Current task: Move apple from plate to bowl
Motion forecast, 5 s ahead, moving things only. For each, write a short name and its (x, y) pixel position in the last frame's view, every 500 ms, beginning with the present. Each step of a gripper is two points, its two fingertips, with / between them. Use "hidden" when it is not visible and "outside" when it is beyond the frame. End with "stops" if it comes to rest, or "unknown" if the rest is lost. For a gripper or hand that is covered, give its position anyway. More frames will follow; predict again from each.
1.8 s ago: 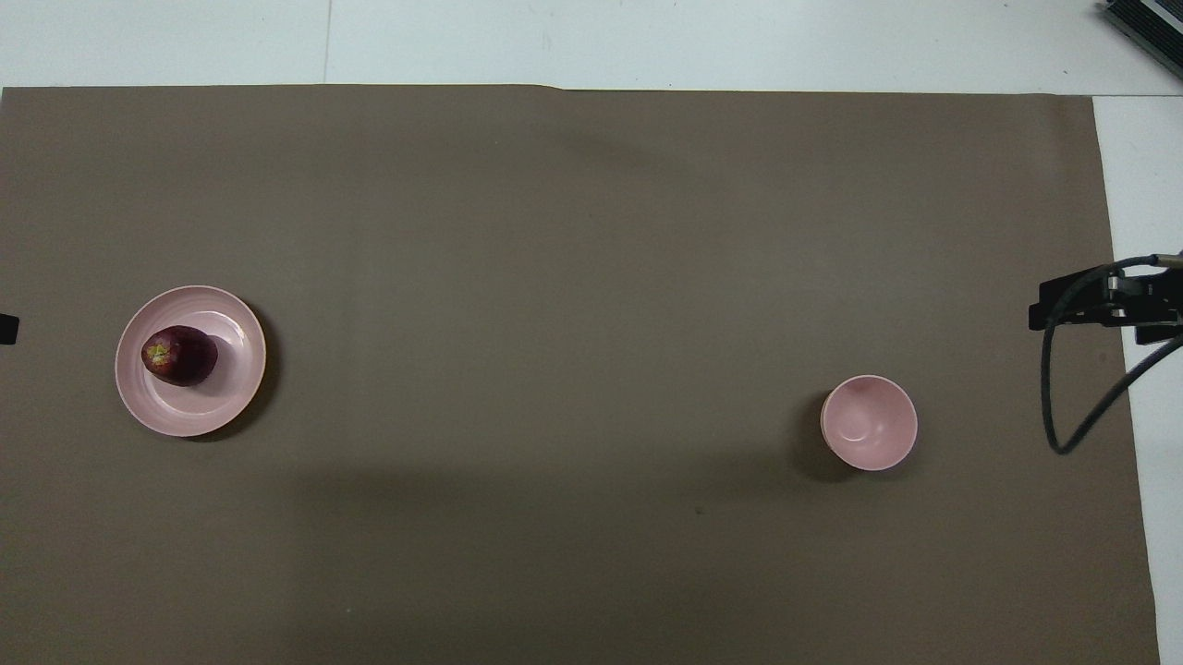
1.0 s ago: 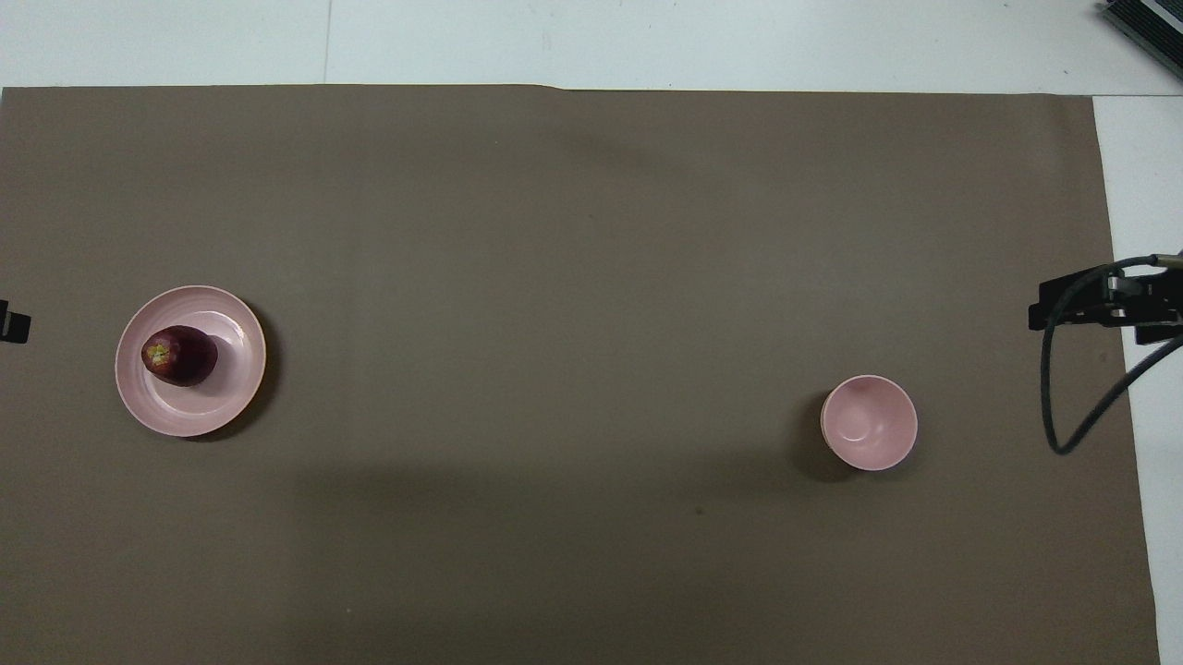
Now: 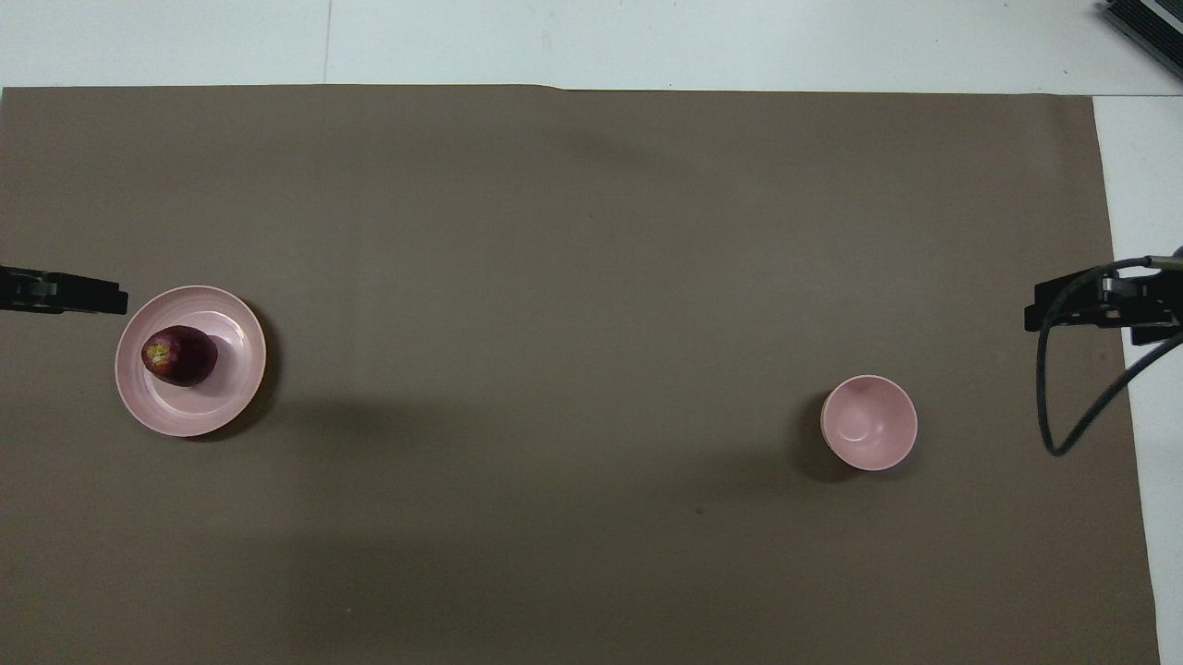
dark red apple: (179, 355) (179, 355) (179, 355) (179, 354) (181, 346) (208, 330) (354, 314) (452, 319) (469, 339) (484, 353) (492, 357)
robot's left gripper: (114, 301)/(22, 296) (146, 321)/(64, 317) (191, 338)/(118, 334) (200, 347)/(144, 345) (195, 341)/(146, 339) (224, 320)/(180, 321) (360, 301)/(326, 308) (459, 305)/(430, 315) (487, 338)/(457, 346) (488, 341)/(458, 349) (498, 343)/(467, 350)
robot's right gripper: (1128, 337)/(1029, 323) (1127, 346)/(1028, 333) (1113, 379)/(1016, 366) (1025, 395)/(937, 387) (895, 430)/(822, 401) (780, 449)/(723, 388) (661, 444)/(622, 369) (589, 441)/(557, 366) (565, 429)/(535, 352) (551, 399)/(535, 318) (535, 407)/(519, 327)

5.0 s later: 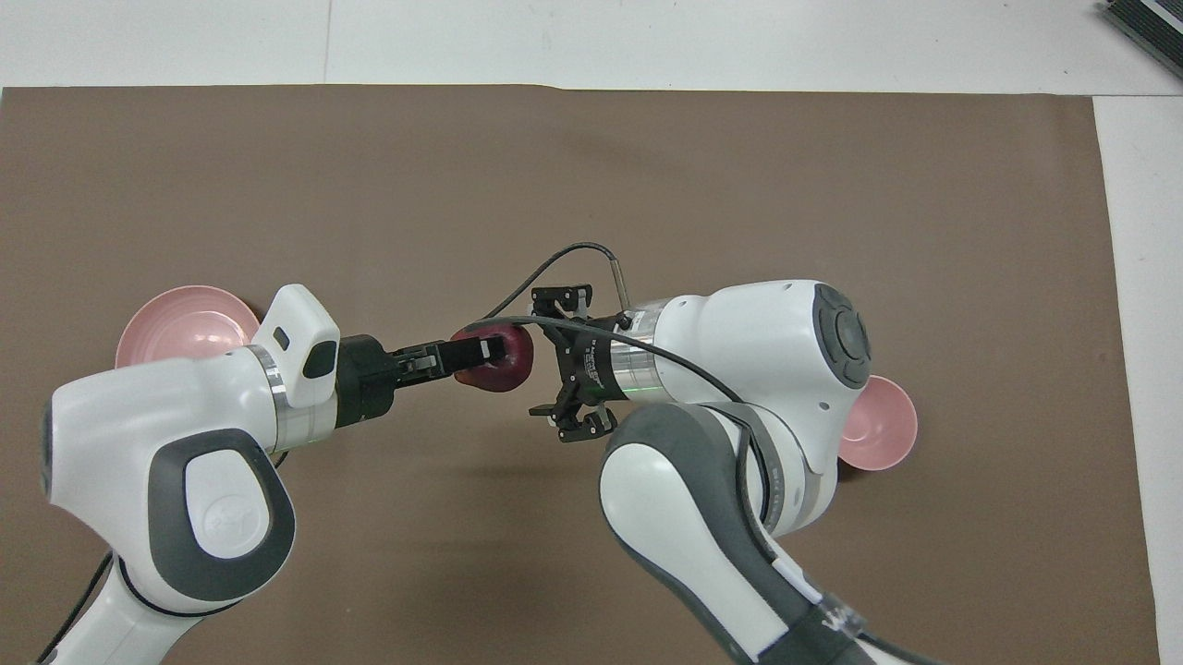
dark red apple: (492, 357) (509, 365) (516, 365) (524, 364) (553, 363) (635, 375) (737, 397) (796, 417) (855, 436) (877, 430) (873, 423)
robot's left gripper: (498, 342)/(467, 350) (518, 353)/(486, 360) (516, 350)/(484, 358) (518, 336)/(473, 348) (453, 316)/(402, 327) (334, 301)/(267, 296) (127, 272)/(28, 259) outside outside outside outside
robot's right gripper: (535, 407)/(519, 327) (523, 402)/(511, 322) (517, 393)/(507, 331) (534, 389)/(523, 329) (565, 385)/(545, 328) (650, 381)/(605, 341) (794, 388)/(736, 371) (919, 384)/(862, 380) (912, 430)/(862, 431) (923, 432)/(854, 434) (961, 368)/(883, 372)

